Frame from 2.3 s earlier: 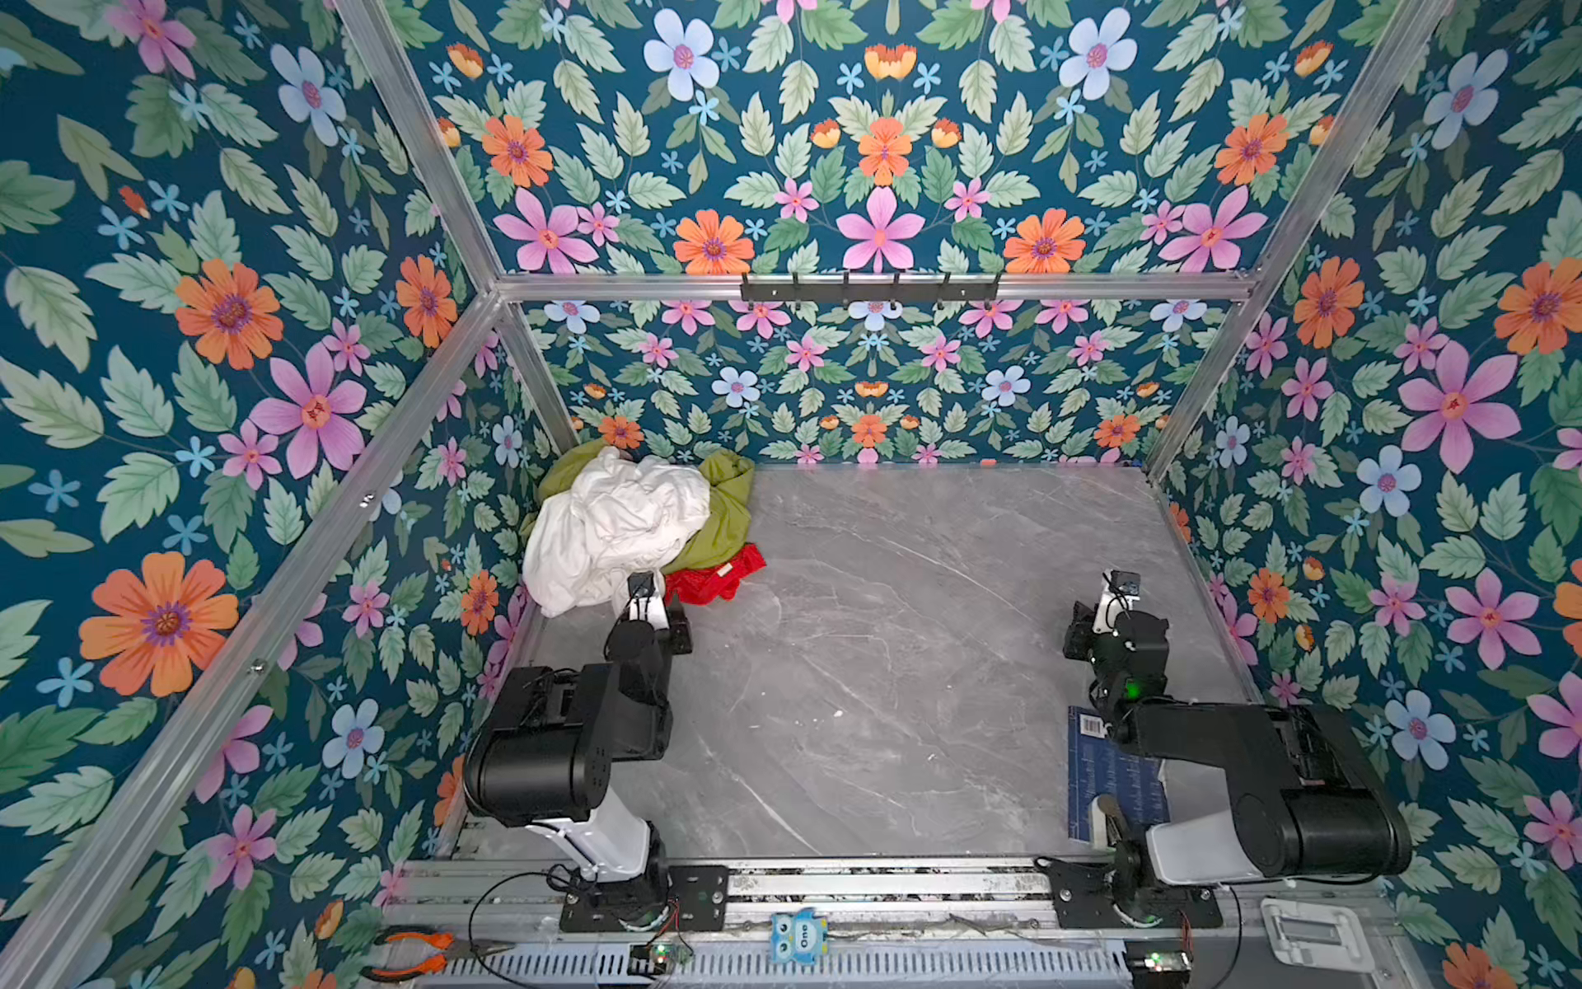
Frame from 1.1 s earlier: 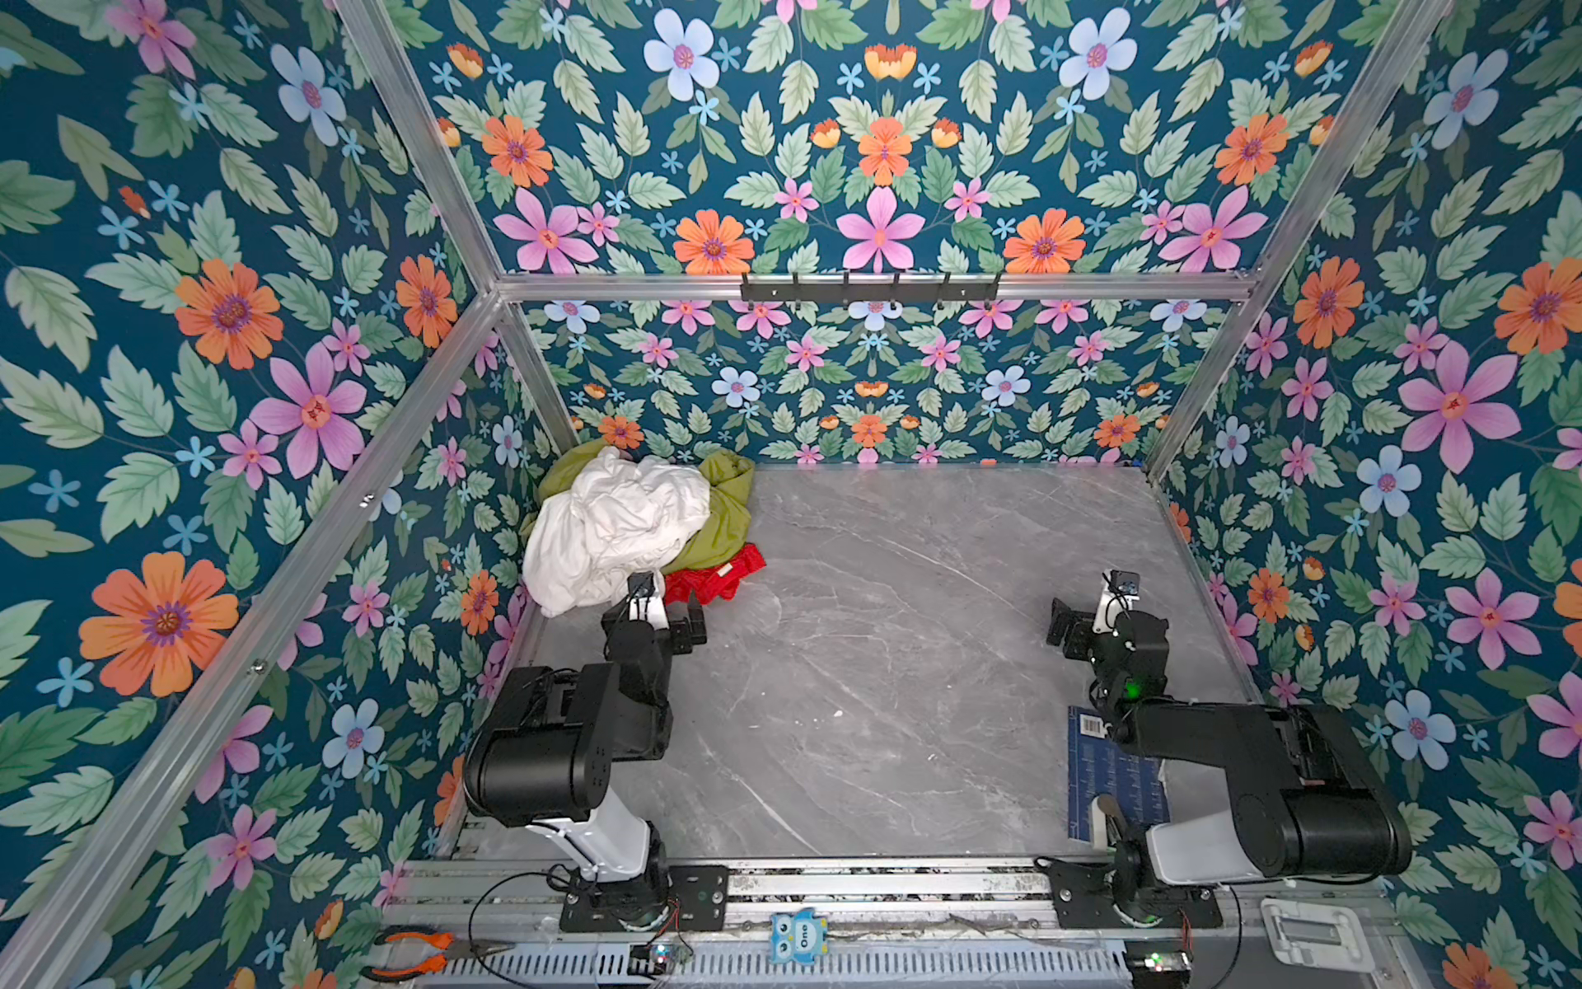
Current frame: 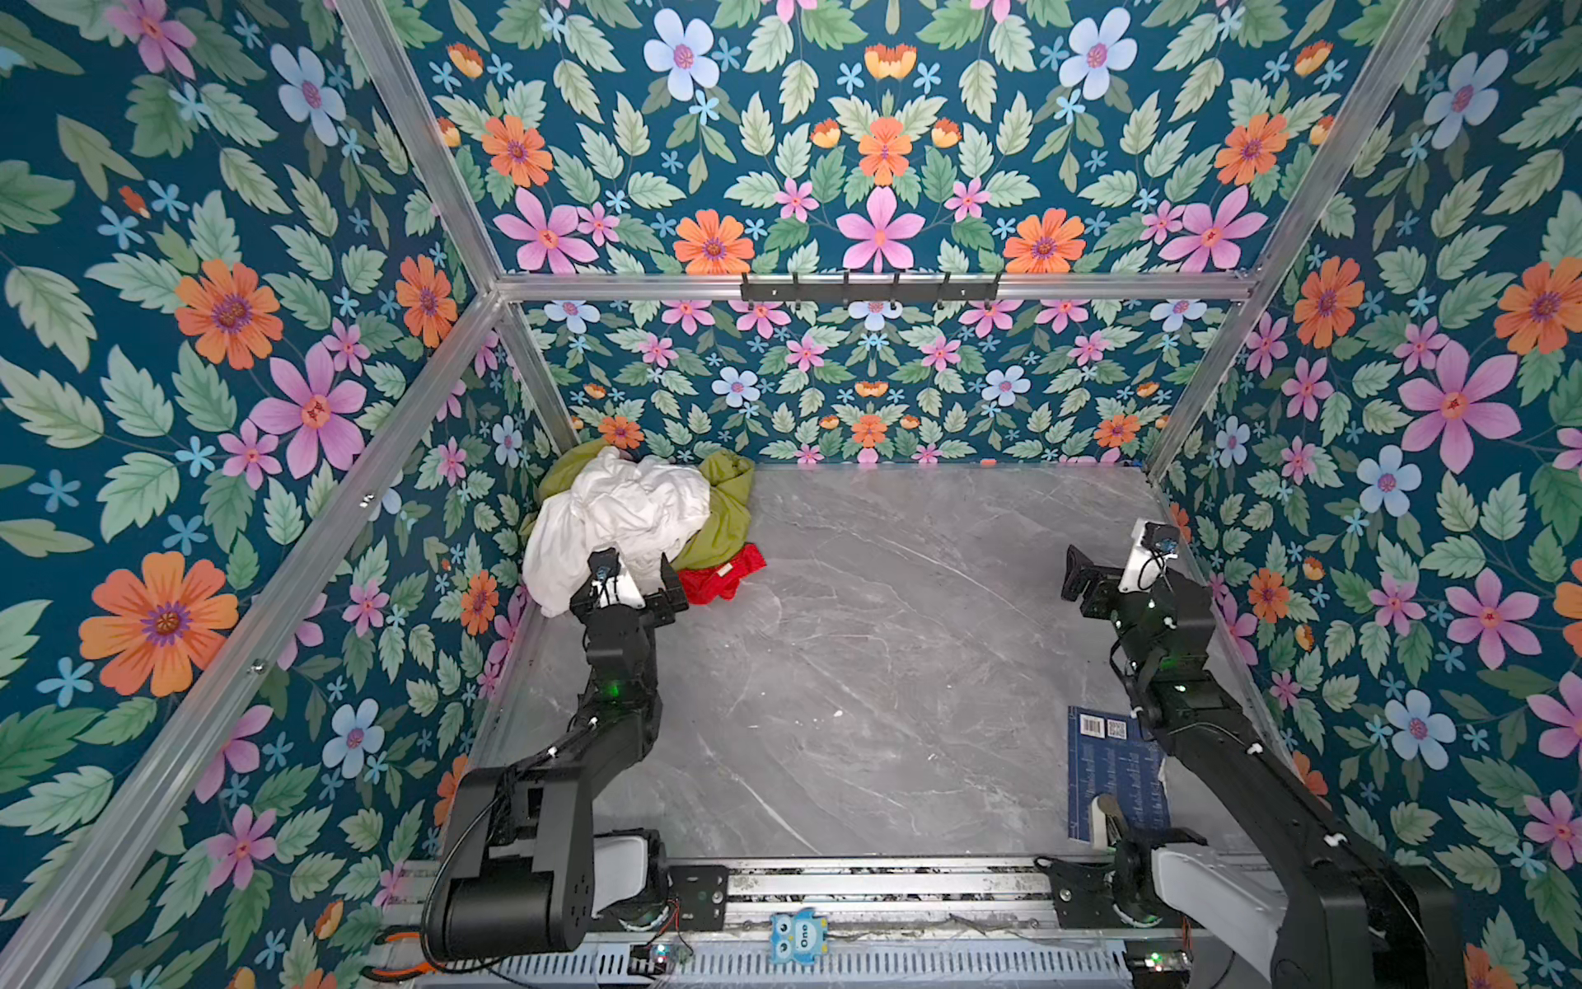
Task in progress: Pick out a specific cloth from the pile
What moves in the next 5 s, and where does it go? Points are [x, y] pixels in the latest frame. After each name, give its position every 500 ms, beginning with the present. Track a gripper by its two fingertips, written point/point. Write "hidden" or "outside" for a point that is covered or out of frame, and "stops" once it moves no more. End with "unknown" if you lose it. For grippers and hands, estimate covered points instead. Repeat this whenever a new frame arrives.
red cloth: [712, 574] [712, 574] [712, 574] [712, 574] [712, 574] [712, 574] [712, 574] [709, 570] [700, 559] [695, 540] [697, 521]
olive green cloth: [682, 504] [682, 504] [682, 504] [682, 504] [682, 504] [682, 504] [682, 504] [681, 499] [675, 489] [665, 483] [653, 487]
robot's left gripper: [600, 573]/[663, 557] [621, 559]/[676, 535] [642, 558]/[695, 534] [643, 519]/[696, 501] [667, 512]/[716, 501] [692, 575]/[738, 570] [707, 576]/[722, 574] [699, 557]/[700, 557] [688, 506]/[689, 506] [683, 469]/[685, 469] [682, 437]/[683, 436]
robot's right gripper: [1070, 549]/[1134, 554] [1040, 530]/[1090, 552] [982, 528]/[1030, 547] [926, 541]/[974, 551] [906, 550]/[954, 555] [901, 557]/[947, 561] [902, 560]/[946, 565] [901, 557]/[946, 564] [897, 545]/[943, 551] [890, 540]/[937, 541] [882, 531]/[928, 528]

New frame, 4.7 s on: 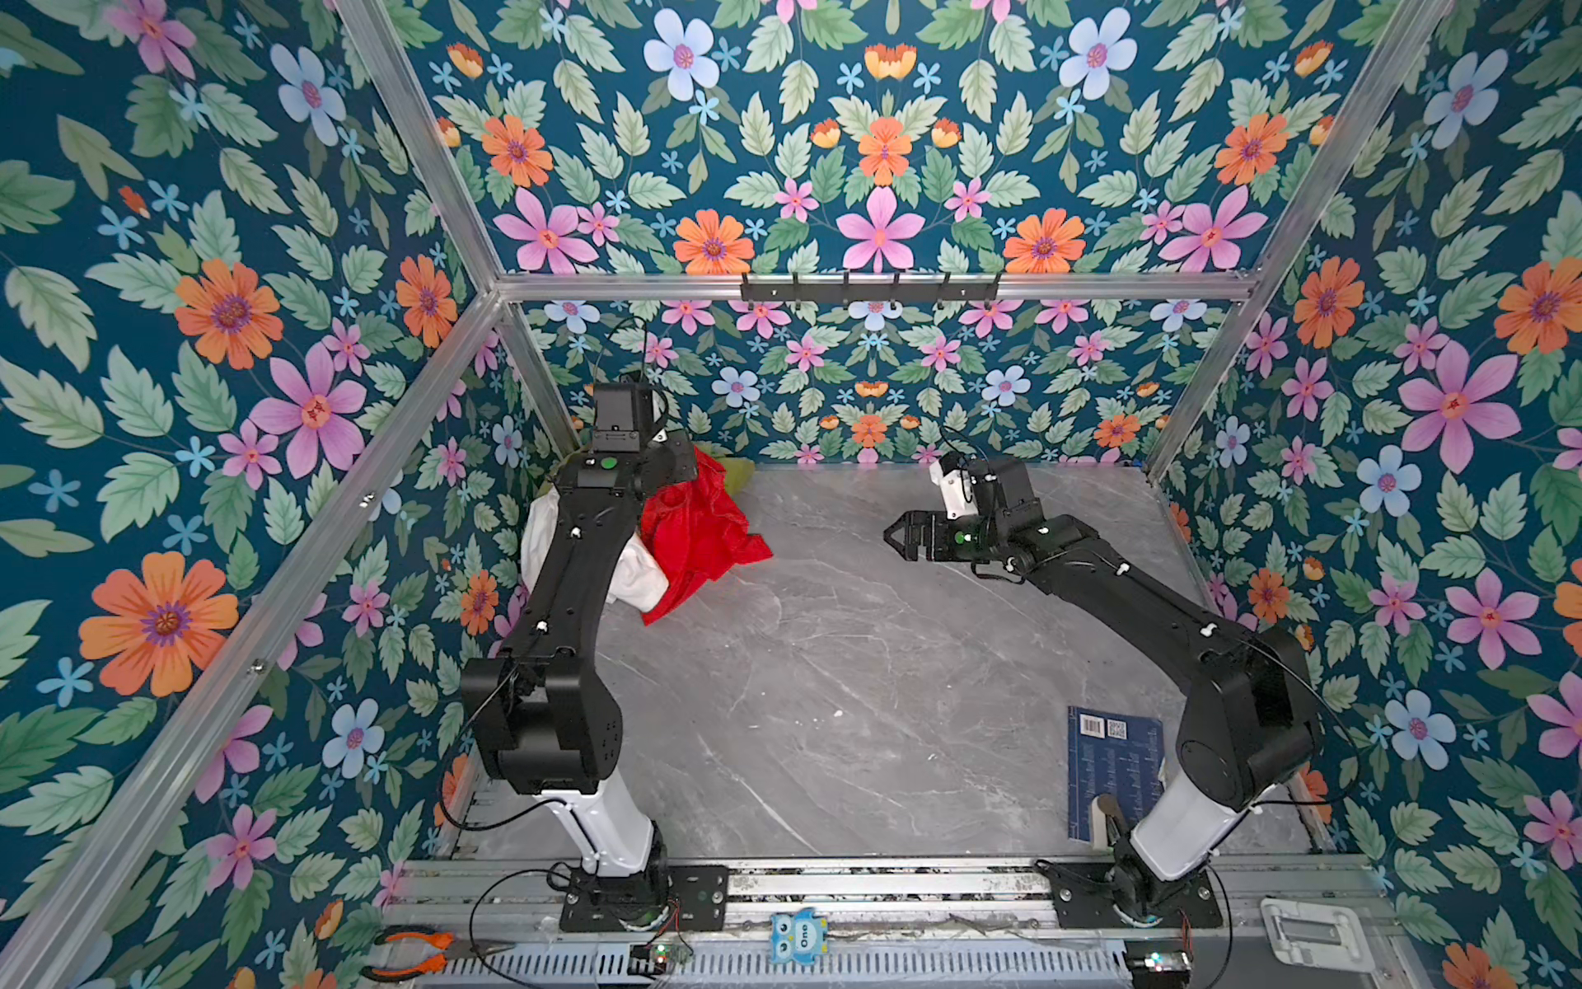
red cloth: [695, 532] [699, 515] [706, 502] [731, 512] [764, 531] [785, 546] [802, 559] [809, 565] [810, 562] [813, 555] [821, 538]
olive green cloth: [660, 482] [649, 490] [643, 495] [650, 505] [662, 515] [667, 519] [672, 523] stops
robot's left gripper: [681, 452]/[682, 451] [686, 434]/[688, 434] [699, 407]/[701, 406] [739, 420]/[740, 420] [789, 450]/[791, 450] [816, 471]/[817, 471] [839, 485]/[840, 486] [843, 493]/[844, 493] [843, 487]/[844, 487] [839, 476]/[840, 477] [828, 444]/[829, 444]
robot's right gripper: [886, 535]/[932, 533] [881, 533]/[927, 529] [878, 529]/[922, 521] [883, 560]/[918, 530] [879, 571]/[908, 520] [875, 569]/[903, 515] [856, 563]/[884, 509] [845, 561]/[872, 512] [837, 563]/[861, 520] [849, 550]/[860, 530] [864, 526]/[865, 524]

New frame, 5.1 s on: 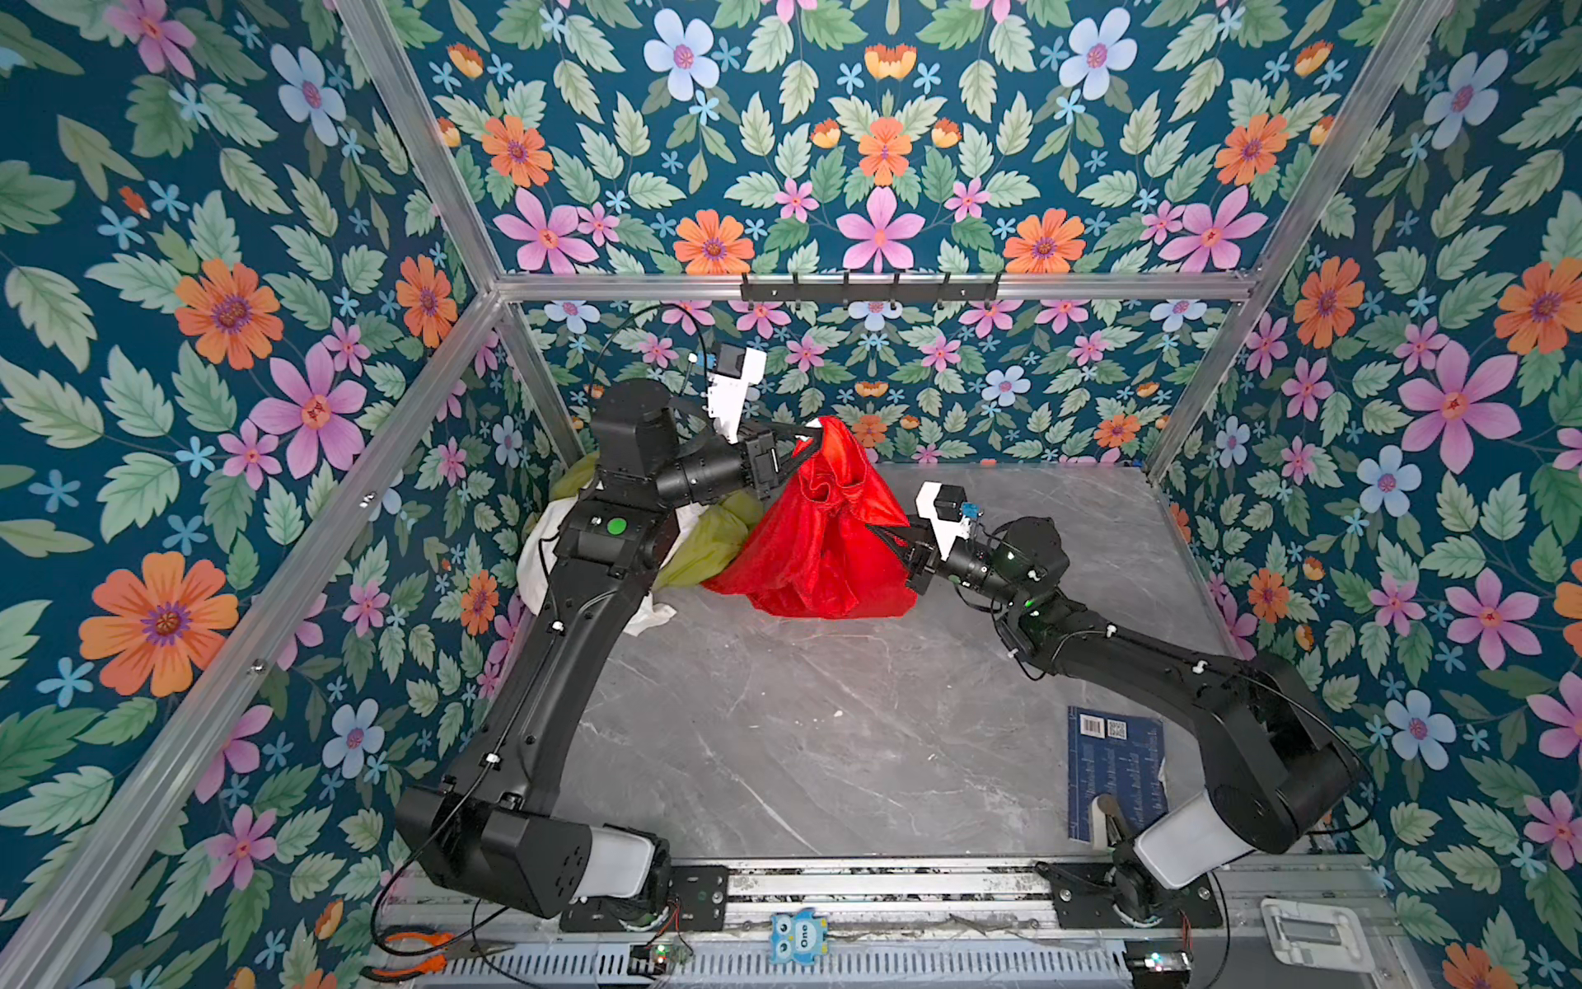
red cloth: [823, 534] [856, 522] [903, 507] [942, 520] [951, 578] [939, 629] [920, 649] [921, 668] stops
robot's left gripper: [826, 435]/[827, 435] [821, 380]/[823, 380] [839, 340]/[840, 341] [903, 357]/[904, 358] [925, 439]/[926, 440] [898, 511]/[899, 512] [878, 579]/[879, 579] [864, 635]/[865, 635] [852, 633]/[853, 632] [846, 649]/[848, 648] [842, 656]/[843, 656]
robot's right gripper: [867, 520]/[867, 519] [892, 478]/[892, 477] [942, 418]/[942, 417] [990, 418]/[991, 417] [999, 489]/[999, 489] [969, 557]/[970, 557] [951, 606]/[952, 606] [954, 670]/[954, 670] [959, 665]/[960, 665] stops

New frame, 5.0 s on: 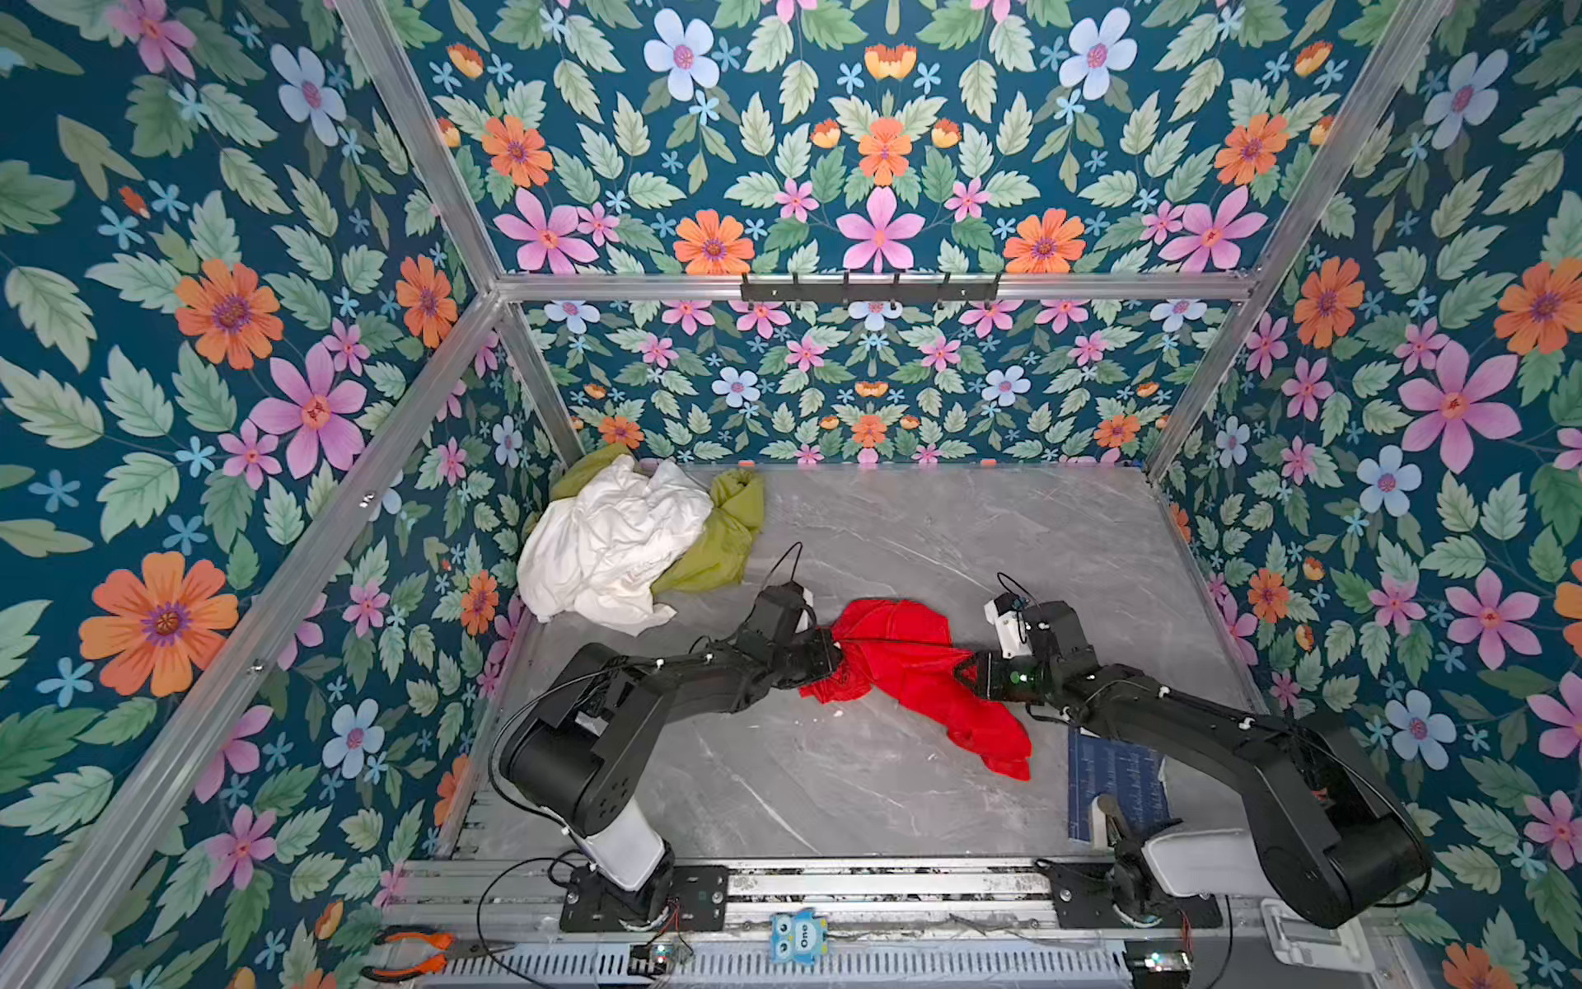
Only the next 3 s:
robot's left gripper: [842, 656]/[843, 656] [841, 645]/[855, 641] [811, 629]/[859, 620] [808, 602]/[859, 600] [713, 605]/[772, 601] [653, 598]/[710, 591] [650, 604]/[703, 599]
robot's right gripper: [954, 673]/[969, 673] [958, 663]/[984, 662] [976, 643]/[1010, 638] [1005, 625]/[1061, 618] [1028, 623]/[1092, 612] [1051, 614]/[1114, 614] [1053, 603]/[1116, 606]

